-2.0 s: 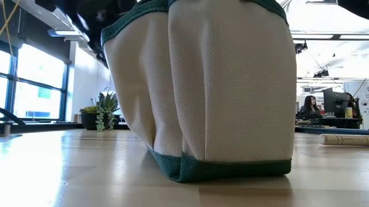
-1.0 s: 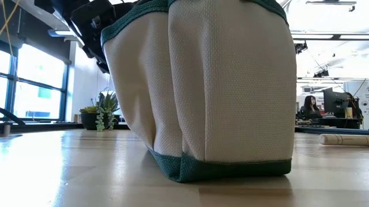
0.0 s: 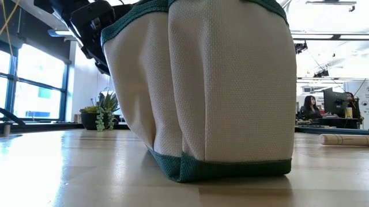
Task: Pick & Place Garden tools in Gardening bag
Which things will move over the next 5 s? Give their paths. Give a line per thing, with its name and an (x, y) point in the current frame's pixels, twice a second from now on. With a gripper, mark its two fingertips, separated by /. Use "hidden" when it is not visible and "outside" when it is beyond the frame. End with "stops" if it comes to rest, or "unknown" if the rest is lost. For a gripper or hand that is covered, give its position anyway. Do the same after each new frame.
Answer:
robot's left gripper: (134, 84)/(133, 79) (134, 84)/(133, 79) (134, 84)/(133, 79) (134, 84)/(133, 79) (134, 84)/(133, 79) (133, 84)/(133, 79) (122, 89)/(119, 83) (112, 98)/(109, 92) (116, 100)/(113, 94) (121, 119)/(119, 113) (109, 126)/(102, 117)

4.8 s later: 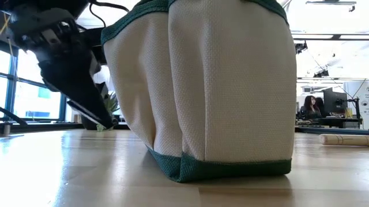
beige canvas gardening bag with green trim: (204, 83) (204, 83) (204, 83) (203, 83) (226, 86) (244, 87) (247, 87) (250, 89) (247, 88) (248, 88) (259, 87)
robot's left gripper: (110, 126)/(104, 118) (112, 125)/(106, 116) (117, 122)/(113, 115) stops

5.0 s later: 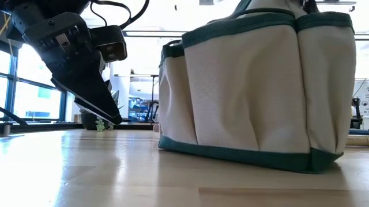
beige canvas gardening bag with green trim: (259, 87) (266, 89) (267, 90) (245, 91) (249, 90) (257, 89) (263, 89) (264, 89) (263, 89) (262, 89) (260, 88)
dark green metal garden tool: (307, 5) (313, 10) (314, 11) (290, 23) (301, 21) (317, 18) (326, 18) (326, 20) (328, 20) (331, 19) (333, 18)
robot's left gripper: (120, 122)/(116, 115) (121, 121)/(118, 114) (122, 121)/(119, 114) (123, 120)/(120, 114) (123, 120)/(120, 114) (123, 120)/(120, 114) (125, 119)/(123, 113) stops
robot's right gripper: outside (283, 36)/(285, 38) (285, 32)/(286, 35) (272, 32)/(275, 33) (281, 33)/(283, 36) (303, 33)/(304, 37) (303, 41)/(304, 44) (303, 53)/(304, 57) (303, 57)/(304, 60) (306, 63)/(307, 68) (356, 50)/(348, 56)

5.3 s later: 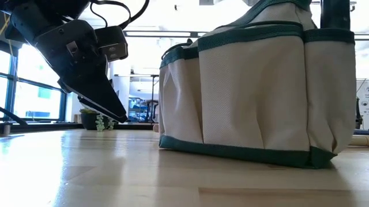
robot's left gripper: (125, 120)/(123, 114) (126, 119)/(125, 114) (126, 119)/(125, 114) (126, 122)/(125, 117) (124, 141)/(123, 140) (123, 142)/(121, 140) (122, 142)/(121, 139) (120, 144)/(118, 140) (117, 145)/(115, 142) stops
robot's right gripper: outside outside outside outside outside outside outside (344, 79)/(340, 80) (338, 99)/(332, 99) (337, 117)/(330, 115) (353, 148)/(344, 144)

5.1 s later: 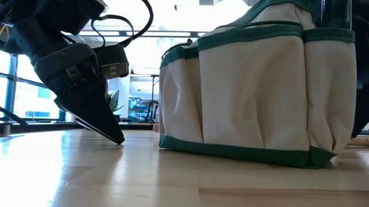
robot's left gripper: (117, 145)/(115, 142) (117, 145)/(116, 142) (117, 145)/(115, 142) (117, 145)/(115, 142) (117, 145)/(116, 142) (118, 144)/(117, 141) (119, 144)/(118, 140) (107, 112)/(91, 90) (108, 18)/outside outside outside
robot's right gripper: (346, 150)/(338, 146) (339, 161)/(332, 158) (340, 166)/(336, 164) (340, 166)/(337, 164) (350, 161)/(347, 159) outside outside outside outside stops

